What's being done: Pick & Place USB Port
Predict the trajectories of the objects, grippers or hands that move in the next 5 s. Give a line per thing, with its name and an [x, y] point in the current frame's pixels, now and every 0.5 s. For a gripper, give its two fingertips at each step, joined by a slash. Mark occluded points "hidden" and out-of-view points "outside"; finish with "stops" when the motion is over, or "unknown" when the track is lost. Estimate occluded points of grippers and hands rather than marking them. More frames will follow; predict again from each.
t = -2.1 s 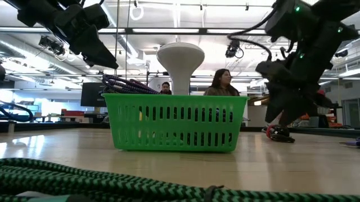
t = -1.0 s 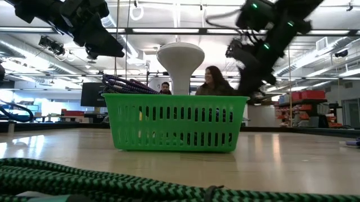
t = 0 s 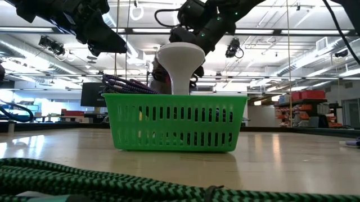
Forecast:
purple braided cable bundle: [353, 144] [353, 144] [353, 144] [353, 144] [353, 144] [353, 144] [353, 144] [350, 142] [346, 140] [319, 118] [259, 68]
robot's left gripper: [127, 50]/[125, 43] [127, 50]/[125, 43] [127, 49]/[125, 43] [126, 50]/[124, 43] [122, 44]/[118, 35] [113, 14]/outside outside outside stops
robot's right gripper: [170, 80]/[171, 81] [167, 79]/[169, 81] [163, 75]/[168, 81] [193, 51]/[195, 57] [273, 46]/[269, 57] outside outside outside outside [333, 113]/[333, 114] outside/[230, 0]

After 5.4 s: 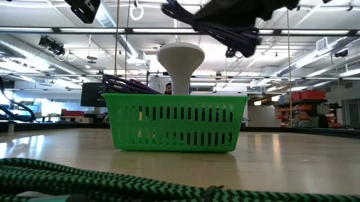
purple braided cable bundle: [211, 28] [192, 50] [179, 73] [177, 87] stops
green braided cable bundle: [157, 189] [157, 189] [157, 189] [157, 189] [157, 189] [157, 189] [157, 189] [157, 189] [160, 137] [162, 73] [166, 31]
robot's right gripper: [196, 22]/[196, 23] [170, 57]/[170, 58] [170, 66]/[170, 68] [167, 64]/[170, 72] outside/[173, 8] outside outside/[290, 35] outside outside outside [226, 27]/[226, 27]

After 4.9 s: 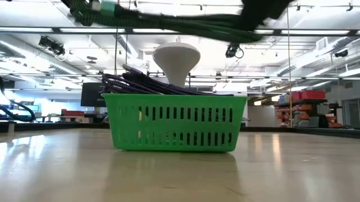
green braided cable bundle: [164, 22] [174, 67] [177, 88] [177, 93] hidden hidden hidden hidden hidden hidden hidden
robot's right gripper: [244, 33]/[244, 33] [211, 65]/[211, 65] [219, 100]/[219, 100] [215, 94]/[218, 96] [268, 46]/[262, 58] outside outside outside outside outside outside

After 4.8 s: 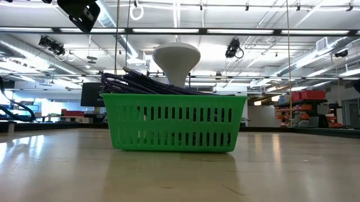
black cable bundle: hidden hidden hidden hidden [233, 76] [220, 80] [198, 85] [180, 91] hidden hidden hidden
robot's left gripper: outside outside outside outside outside outside outside outside outside outside [126, 3]/outside
robot's right gripper: outside outside outside outside [253, 94]/[253, 94] [208, 78]/[208, 78] [185, 87]/[185, 87] [170, 94]/[171, 94] [168, 95]/[169, 96] [162, 88]/[163, 90] [177, 37]/[178, 40]

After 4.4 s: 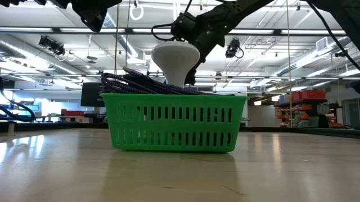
robot's left gripper: outside outside [129, 6]/outside outside [117, 27]/[108, 17] [114, 47]/[106, 37] [114, 49]/[106, 40] [114, 49]/[106, 40] [104, 14]/[94, 3] outside outside
robot's right gripper: [163, 91]/[164, 92] [169, 47]/[170, 50] outside outside/[264, 2] [268, 21]/[266, 25] [263, 42]/[261, 45] [262, 56]/[261, 58] [262, 55]/[261, 58] [273, 26]/[271, 30] outside/[290, 5] outside

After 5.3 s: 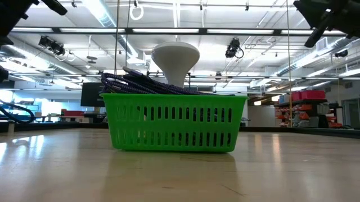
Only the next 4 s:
robot's left gripper: outside outside outside outside [94, 46]/[85, 40] stops
robot's right gripper: outside/[293, 2] [313, 16]/[306, 20] [295, 45]/[291, 47] stops

